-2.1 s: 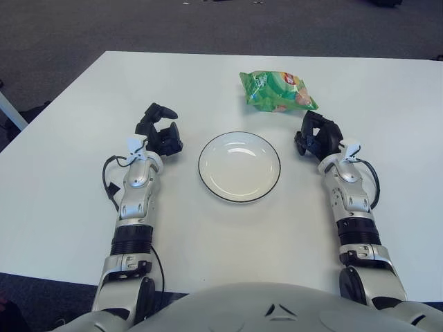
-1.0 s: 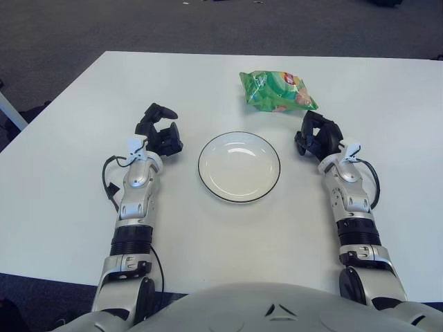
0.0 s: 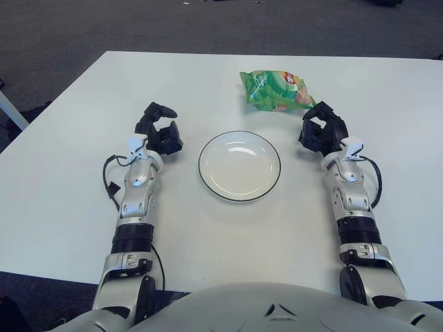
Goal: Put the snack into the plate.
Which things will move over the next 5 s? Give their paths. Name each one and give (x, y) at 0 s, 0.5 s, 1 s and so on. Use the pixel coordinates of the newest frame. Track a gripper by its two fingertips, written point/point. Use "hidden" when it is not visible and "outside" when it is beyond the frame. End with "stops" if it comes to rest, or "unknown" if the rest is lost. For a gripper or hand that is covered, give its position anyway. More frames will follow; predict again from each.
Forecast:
left gripper: (173, 121)/(176, 116) (172, 121)/(175, 115) (170, 120)/(174, 115) (169, 120)/(173, 115) (168, 120)/(173, 115) (169, 120)/(173, 115) (168, 121)/(172, 116) (167, 121)/(172, 116) (167, 122)/(172, 116) (165, 125)/(170, 119) (163, 127)/(168, 121)
right gripper: (306, 120)/(303, 118) (300, 108)/(302, 95) (295, 96)/(300, 72) (290, 84)/(299, 49) (289, 69)/(297, 26) (284, 65)/(289, 21) (276, 72)/(279, 33) (267, 84)/(271, 52) (267, 98)/(273, 68) (270, 104)/(278, 74) (272, 111)/(282, 80)

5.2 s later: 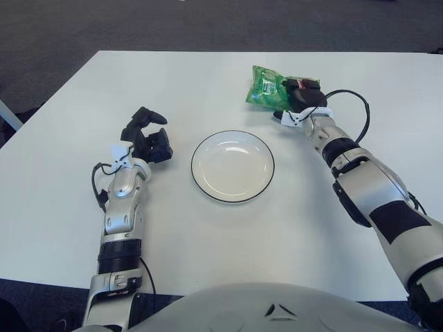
green chip bag: (282, 92) (285, 95) (288, 97) (293, 99) (296, 102) (300, 105) (304, 104) (309, 98) (307, 88) (305, 79) (305, 72)
right gripper: (273, 113)/(284, 83) (279, 116)/(289, 83) (284, 119)/(294, 84) (287, 120)/(299, 85) (289, 122)/(302, 87) (296, 122)/(307, 87) (300, 120)/(312, 89) (309, 109)/(325, 88) (310, 97)/(325, 86) (312, 85)/(324, 85) (313, 78)/(324, 82)

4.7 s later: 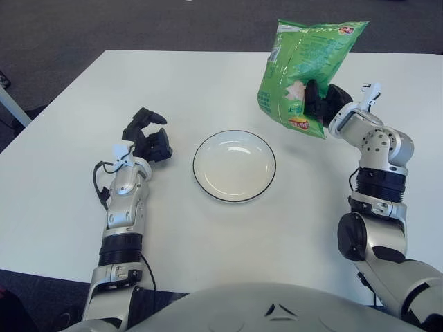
green chip bag: (305, 75) (305, 71) (284, 66) (264, 61) (252, 72) (242, 89) (236, 108) (234, 128) (235, 137) (237, 146) (236, 159)
right gripper: (312, 80)/(324, 84) (313, 77)/(323, 81) (294, 76)/(305, 74) (275, 75)/(287, 67) (268, 89)/(272, 68) (264, 108)/(256, 71) (262, 123)/(244, 83) (262, 133)/(239, 106) (262, 138)/(238, 116) (263, 144)/(238, 125) (264, 155)/(237, 138)

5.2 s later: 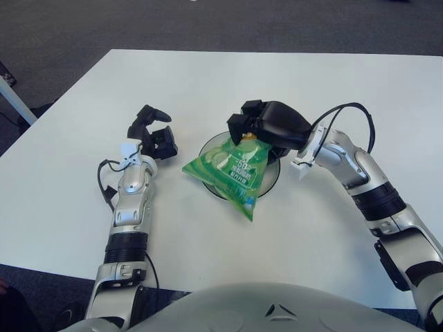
right gripper: (265, 162)/(236, 144) (268, 178)/(234, 155) (271, 178)/(221, 149) (279, 173)/(221, 140) (289, 165)/(226, 128) (299, 156)/(236, 113) (303, 141)/(252, 100) (304, 122)/(270, 89) (305, 103)/(289, 77) (309, 105)/(300, 88) (313, 107)/(312, 98)

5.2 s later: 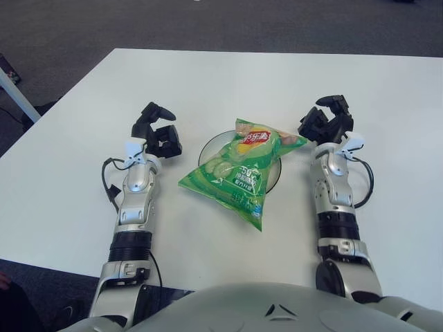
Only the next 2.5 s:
right gripper: (315, 107)/(316, 102) (309, 113)/(307, 109) (292, 117)/(290, 117) (291, 117)/(290, 118) (299, 117)/(299, 118) (307, 119)/(309, 118)

